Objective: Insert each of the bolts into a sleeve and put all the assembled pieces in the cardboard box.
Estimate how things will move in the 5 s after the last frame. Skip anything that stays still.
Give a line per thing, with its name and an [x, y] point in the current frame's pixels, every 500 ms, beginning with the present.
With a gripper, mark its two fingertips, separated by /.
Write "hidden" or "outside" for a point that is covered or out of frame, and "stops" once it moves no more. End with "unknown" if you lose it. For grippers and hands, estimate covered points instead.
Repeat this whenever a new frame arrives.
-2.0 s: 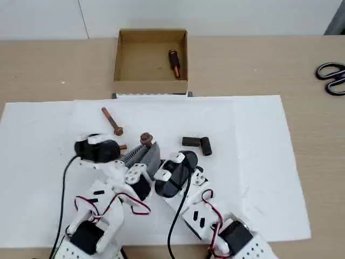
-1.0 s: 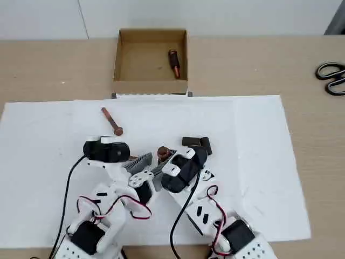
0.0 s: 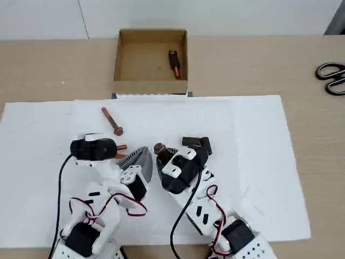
copper bolt: [165, 156] [180, 145] [189, 117] hidden hidden hidden hidden hidden [169, 60] stops
black sleeve: [164, 156] [180, 145] [190, 119] hidden hidden hidden hidden hidden [175, 72] stops
left gripper: [144, 147]/[148, 147] [116, 134]/[120, 135] [127, 135]/[130, 135] [128, 142]/[132, 142] [130, 147]/[133, 147] [131, 148]/[134, 148] [131, 148]/[134, 148] [127, 145]/[130, 146] [119, 141]/[122, 142] stops
right gripper: [158, 158]/[169, 148] [171, 145]/[183, 137] [181, 118]/[194, 110] [170, 71]/[181, 65] [157, 46]/[167, 41] [150, 50]/[164, 44] [157, 62]/[173, 56] [173, 87]/[187, 82] [190, 114]/[204, 110] [196, 142]/[213, 138] [197, 145]/[213, 142]

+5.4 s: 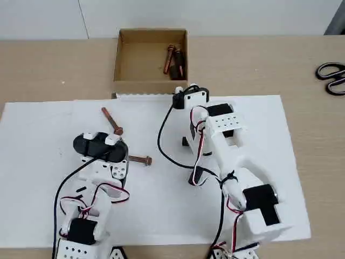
copper bolt: [133, 159] [133, 159] [133, 159] [133, 159] [133, 159] [133, 159] [133, 159] [132, 163] [125, 174] [122, 180] [122, 180]
left gripper: [119, 141]/[122, 142] [119, 141]/[122, 142] [116, 141]/[119, 141] [108, 135]/[111, 136] [108, 133]/[111, 136] [119, 144]/[120, 151] [123, 148]/[123, 160] [126, 151]/[127, 164] [127, 152]/[126, 165] [118, 148]/[118, 163] [105, 141]/[107, 156]
right gripper: [198, 148]/[213, 145] [199, 145]/[211, 143] [205, 145]/[216, 142] [222, 160]/[233, 157] [234, 175]/[246, 173] [237, 177]/[249, 175] stops

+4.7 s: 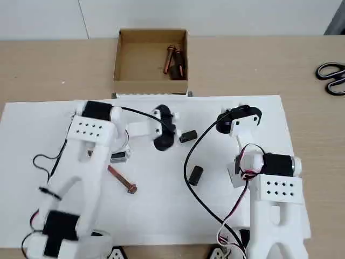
left gripper: [113, 147]/[113, 161] [99, 138]/[102, 152] [98, 138]/[101, 153] [109, 127]/[121, 134] [101, 128]/[113, 131] [93, 130]/[105, 127] [98, 152]/[107, 147] [91, 152]/[99, 146] [89, 149]/[99, 139] [96, 153]/[109, 137] [97, 156]/[110, 140]
right gripper: [237, 177]/[249, 175] [237, 177]/[249, 175] [237, 177]/[249, 175] [237, 177]/[249, 175] [237, 177]/[249, 175] [237, 177]/[249, 175] [242, 177]/[254, 176] [245, 177]/[257, 176] stops

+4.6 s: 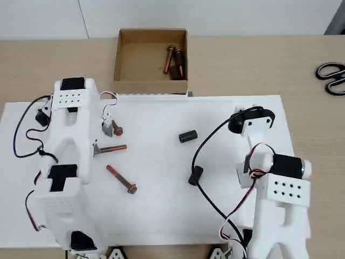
copper bolt: [108, 149] [108, 149] [108, 149] [108, 150] [108, 150] [106, 150] [107, 149] [120, 143] [123, 134] [120, 143] [137, 147]
black sleeve: hidden hidden hidden hidden hidden hidden hidden hidden hidden [208, 153] [164, 172]
left gripper: [98, 153]/[111, 137] [96, 157]/[109, 141] [95, 160]/[108, 145] [96, 161]/[108, 146] [97, 160]/[108, 147] [100, 152]/[105, 147] [101, 150]/[107, 145] [113, 141]/[122, 139] [119, 129]/[130, 130] [111, 141]/[122, 137] [127, 145]/[140, 140]
right gripper: [245, 177]/[257, 176] [245, 177]/[257, 176] [245, 177]/[257, 176] [245, 177]/[257, 176] [245, 177]/[257, 176] [245, 177]/[257, 176] [246, 176]/[258, 176] [250, 173]/[262, 172] [253, 163]/[266, 162] [201, 159]/[214, 152] [158, 176]/[169, 168]

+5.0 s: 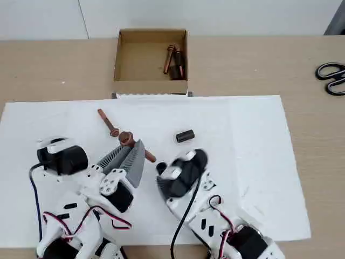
copper bolt: [137, 147] [141, 149] [144, 151] [148, 153] [152, 156] [156, 159] [161, 163] [164, 160] [193, 146] hidden hidden
black sleeve: [164, 172] [163, 170] [162, 167] [161, 165] [161, 164] [160, 162] [161, 163] [164, 159] [193, 145] hidden hidden
left gripper: [127, 145]/[140, 140] [131, 145]/[143, 142] [135, 146]/[147, 143] [139, 148]/[151, 146] [142, 150]/[156, 149] [144, 153]/[161, 153] [143, 148]/[167, 155] [101, 138]/[105, 139] [97, 149]/[101, 150] [96, 153]/[100, 154] [97, 153]/[100, 154]
right gripper: [158, 176]/[169, 168] [158, 174]/[168, 165] [157, 171]/[167, 162] [155, 168]/[166, 158] [155, 165]/[164, 154] [154, 162]/[163, 150] [155, 162]/[162, 149] [157, 160]/[167, 148] [185, 146]/[198, 139] [188, 120]/[201, 115] [175, 85]/[187, 80]

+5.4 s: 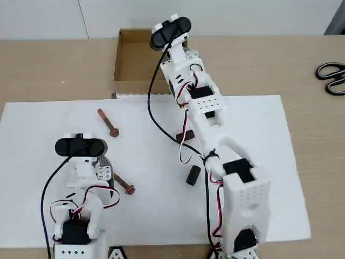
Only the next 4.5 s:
copper bolt: hidden [156, 67] [123, 70] stops
black sleeve: hidden [156, 65] [123, 69] stops
left gripper: [97, 153]/[101, 154] [97, 153]/[101, 154] [97, 153]/[101, 154] [93, 152]/[96, 153] [85, 153]/[89, 154] [70, 161]/[74, 162] [73, 167]/[78, 168] stops
right gripper: [164, 57]/[175, 52] [163, 56]/[184, 44] [177, 72]/[192, 67] [206, 100]/[221, 98] [225, 134]/[241, 133] [209, 178]/[225, 173] [193, 180]/[209, 178] [188, 178]/[203, 178] [186, 176]/[201, 178] [184, 175]/[199, 178]

